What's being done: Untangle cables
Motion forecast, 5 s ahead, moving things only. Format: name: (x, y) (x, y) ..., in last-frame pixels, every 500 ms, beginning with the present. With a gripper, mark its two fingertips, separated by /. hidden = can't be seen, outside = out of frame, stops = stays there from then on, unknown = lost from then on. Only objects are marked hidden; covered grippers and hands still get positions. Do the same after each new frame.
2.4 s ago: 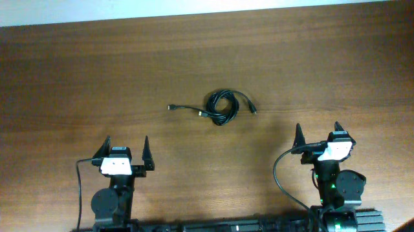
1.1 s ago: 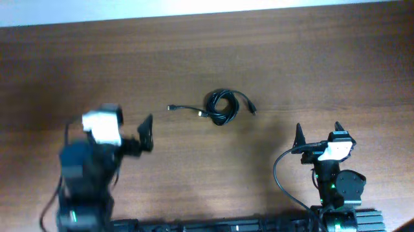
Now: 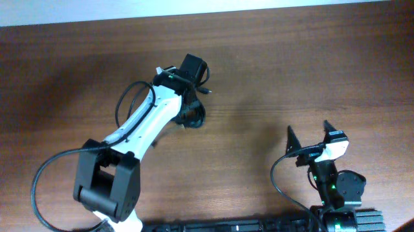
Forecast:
short black cable: (191, 110) (191, 111) (195, 110) (194, 108) (190, 98) (201, 101) (202, 100) (210, 102) (202, 111) (199, 108) (199, 107)
long black cable: (191, 111) (190, 111) (195, 110) (194, 109) (190, 99) (200, 101) (201, 100) (210, 102) (201, 111) (199, 108) (199, 107)
medium black cable: (184, 116) (186, 118) (190, 116) (187, 112) (183, 104) (194, 104) (197, 102) (213, 108) (204, 121) (201, 114) (199, 114)
robot's left gripper: (168, 109)/(183, 103) (162, 122)/(172, 118) (170, 114)/(179, 109) (183, 113)/(183, 113) (174, 95)/(174, 95) (186, 96)/(186, 96) (189, 99)/(189, 99) (217, 107)/(217, 107) (195, 109)/(199, 114) (173, 82)/(204, 98) (183, 108)/(193, 109)
robot's right gripper: (291, 127)/(324, 122) (271, 139)/(292, 136) (263, 134)/(282, 137) (263, 128)/(280, 132) (211, 126)/(219, 129) (193, 106)/(195, 115) (197, 105)/(197, 106) (210, 104)/(211, 105) (236, 96)/(242, 99) (263, 93)/(271, 99) (265, 84)/(282, 86)

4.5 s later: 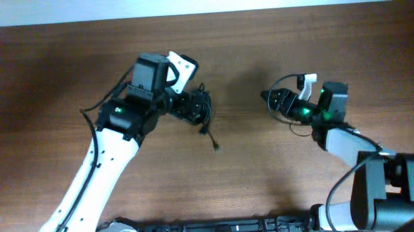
short black cable: (199, 108) (199, 107) (183, 85) (193, 86) (231, 83) (244, 94) (238, 101) (244, 108) (207, 87) (193, 83) (200, 87)
long black cable: (199, 108) (199, 107) (182, 86) (192, 87) (230, 84) (244, 94) (237, 102) (243, 109) (205, 89) (190, 85) (196, 90)
medium black cable: (201, 114) (199, 114) (178, 95) (186, 97) (224, 89) (240, 92) (235, 101) (241, 109) (205, 88) (192, 84) (199, 90)
robot's left gripper: (173, 82)/(204, 98) (183, 108)/(193, 109) (179, 87)/(180, 88) (191, 92)/(191, 92) (202, 97)/(202, 97) (194, 89)/(208, 97) (211, 91)/(228, 104) (226, 100)/(232, 105) (162, 81)/(162, 81) (181, 86)/(181, 86) (180, 93)/(180, 93)
robot's right gripper: (263, 93)/(271, 99) (265, 84)/(282, 86) (233, 86)/(246, 78) (202, 74)/(213, 64) (216, 80)/(217, 80) (253, 89)/(253, 89) (240, 95)/(240, 95) (238, 97)/(238, 97) (241, 99)/(246, 102) (187, 103)/(198, 94) (185, 90)/(185, 90)

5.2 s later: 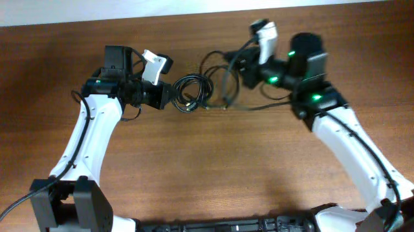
short black cable: (202, 87) (198, 92) (193, 96) (200, 103) (199, 103) (199, 108) (207, 113) (204, 105) (201, 97) (197, 96) (195, 100)
long black cable: (197, 91) (192, 94) (188, 97) (196, 102) (194, 103) (196, 108) (205, 113) (201, 105) (198, 97) (195, 96) (193, 99)
medium black cable: (201, 91) (197, 94) (194, 97) (202, 104) (200, 105) (201, 111) (209, 120) (206, 111) (204, 102) (200, 103) (197, 110)
robot's left gripper: (177, 93)/(178, 93) (174, 98)/(174, 98) (160, 98)/(160, 98) (184, 102)/(184, 102) (167, 95)/(167, 95) (190, 112)/(190, 112) (180, 93)/(180, 93) (171, 88)/(171, 88) (141, 73)/(141, 73) (158, 81)/(158, 81) (172, 90)/(193, 95)
robot's right gripper: (226, 55)/(226, 55) (191, 117)/(203, 100) (238, 102)/(238, 102) (219, 99)/(238, 98) (241, 96)/(263, 103) (213, 76)/(232, 96) (219, 81)/(238, 91) (255, 78)/(268, 98) (240, 101)/(249, 105) (229, 101)/(245, 104) (213, 108)/(225, 112)

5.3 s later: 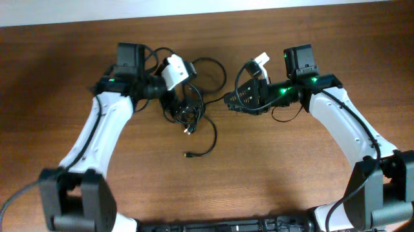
short black cable: (193, 103) (195, 103) (199, 101) (202, 100) (206, 100) (214, 100) (221, 100) (232, 112) (237, 117) (229, 109) (176, 104)
long black cable: (191, 101) (195, 98) (199, 95) (201, 93) (199, 93) (195, 93) (191, 92) (216, 103) (228, 109) (222, 104) (170, 102)
medium black cable: (195, 114) (197, 113) (200, 111) (202, 110) (199, 107) (194, 104) (189, 100) (214, 112) (225, 119) (221, 114) (161, 94)
robot's left gripper: (188, 75)/(200, 103) (234, 77)/(234, 77) (173, 72)/(192, 72) (163, 95)/(190, 102) (181, 114)/(181, 114) (179, 91)/(180, 91) (132, 67)/(132, 67) (144, 72)/(168, 74) (214, 122)/(226, 122) (209, 114)/(209, 114) (122, 54)/(122, 54)
robot's right gripper: (226, 100)/(229, 106) (226, 101)/(228, 107) (217, 122)/(240, 120) (219, 117)/(244, 115) (219, 117)/(244, 115) (199, 108)/(219, 104) (255, 105)/(279, 115) (255, 112)/(275, 120) (254, 114)/(275, 120) (247, 115)/(268, 120) (258, 112)/(282, 121)

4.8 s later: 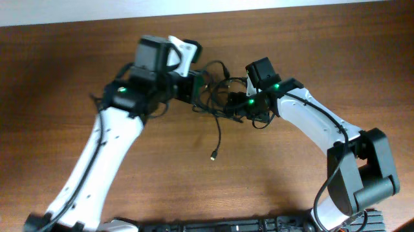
short black cable: (221, 100) (157, 106) (196, 104) (281, 100) (317, 89) (319, 63) (342, 39) (372, 28) (374, 33) stops
long black cable: (215, 98) (152, 105) (182, 106) (204, 110) (193, 124) (193, 132) stops
medium black cable: (215, 108) (143, 88) (167, 89) (167, 92) (173, 105) (189, 112) stops
robot's left gripper: (201, 80)/(201, 80) (128, 55)/(128, 55) (150, 59)/(150, 59) (113, 62)/(113, 62) (129, 75)/(129, 75) (144, 91)/(169, 79) (144, 91)/(170, 79) (144, 91)/(170, 79) (144, 91)/(170, 79) (127, 116)/(148, 96) (169, 137)/(173, 118)
robot's right gripper: (226, 111)/(249, 115) (216, 125)/(229, 118) (186, 110)/(188, 107) (335, 109)/(335, 109) (334, 87)/(334, 87) (315, 47)/(315, 47) (401, 3)/(402, 3) (380, 28)/(405, 46) (236, 87)/(254, 90) (176, 120)/(184, 121) (184, 119)/(185, 119)

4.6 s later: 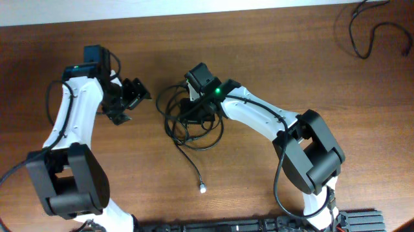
long black cable: (193, 132) (193, 131) (184, 111) (174, 97) (169, 103) (236, 109) (346, 105) (362, 103) (355, 104) (333, 114) (364, 122)
medium black cable: (190, 113) (188, 115) (183, 107) (179, 101) (176, 101) (142, 106) (159, 111) (163, 113) stops
robot's left gripper: (131, 117)/(150, 98) (173, 127)/(174, 121) (117, 96)/(117, 96) (153, 85)/(153, 85) (147, 85)/(147, 85) (97, 101)/(97, 101) (135, 90)/(135, 90) (151, 93)/(151, 93) (154, 90)/(154, 90) (155, 93)/(155, 93) (155, 95)/(155, 95)
robot's right gripper: (181, 120)/(181, 120) (185, 120)/(185, 120) (313, 78)/(314, 78) (183, 100)/(195, 104) (206, 105)/(206, 105) (368, 98)/(368, 98) outside outside (404, 80)/(404, 80) (336, 98)/(359, 105) outside

